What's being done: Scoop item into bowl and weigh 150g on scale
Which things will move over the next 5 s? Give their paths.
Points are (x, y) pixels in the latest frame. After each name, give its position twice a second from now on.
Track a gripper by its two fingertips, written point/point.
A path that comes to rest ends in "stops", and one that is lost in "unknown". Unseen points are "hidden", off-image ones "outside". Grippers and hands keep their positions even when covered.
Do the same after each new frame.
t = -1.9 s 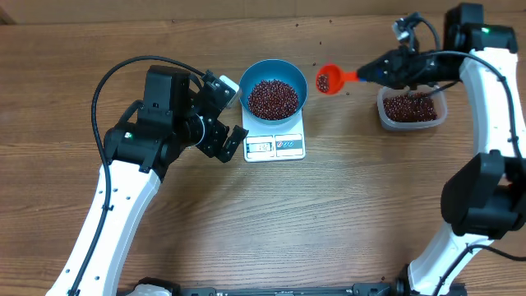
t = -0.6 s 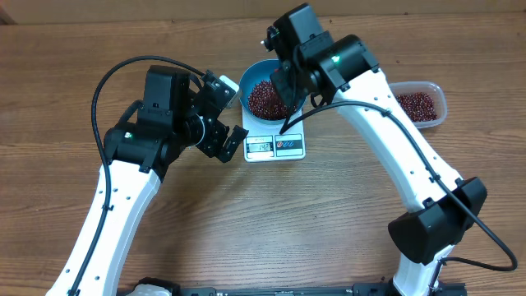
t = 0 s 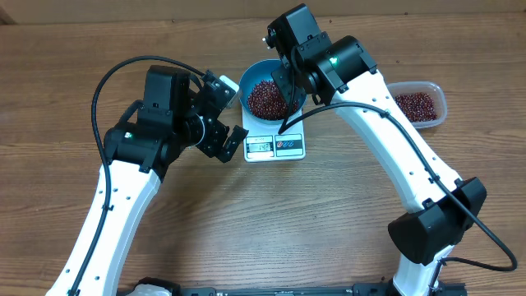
red scoop with blue handle: hidden (284, 71) (284, 71) (310, 66) (374, 60) (421, 81) (412, 98) (414, 114) stops
robot's right gripper: (294, 77)/(294, 76) (291, 77)/(291, 77) (291, 77)/(291, 77) (295, 75)/(295, 74) (405, 55)/(406, 55) (429, 84)/(429, 84) (421, 98)/(421, 98) (412, 94)/(429, 121) (408, 102)/(431, 134) (417, 101)/(446, 133) (419, 121)/(451, 155)

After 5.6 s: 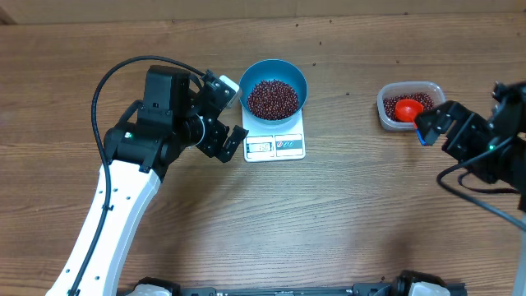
robot's left gripper: (212, 108)/(246, 134) (212, 108)/(246, 134) (212, 108)/(246, 134) (212, 108)/(246, 134) (212, 108)/(246, 134) (212, 108)/(246, 134) (206, 108)/(242, 136) (171, 125)/(215, 150) (163, 151)/(208, 171) (159, 166)/(203, 180) (159, 168)/(203, 180)
robot's right gripper: (417, 116)/(455, 141) (405, 116)/(451, 118) (385, 157)/(426, 154) (376, 165)/(414, 164) stops

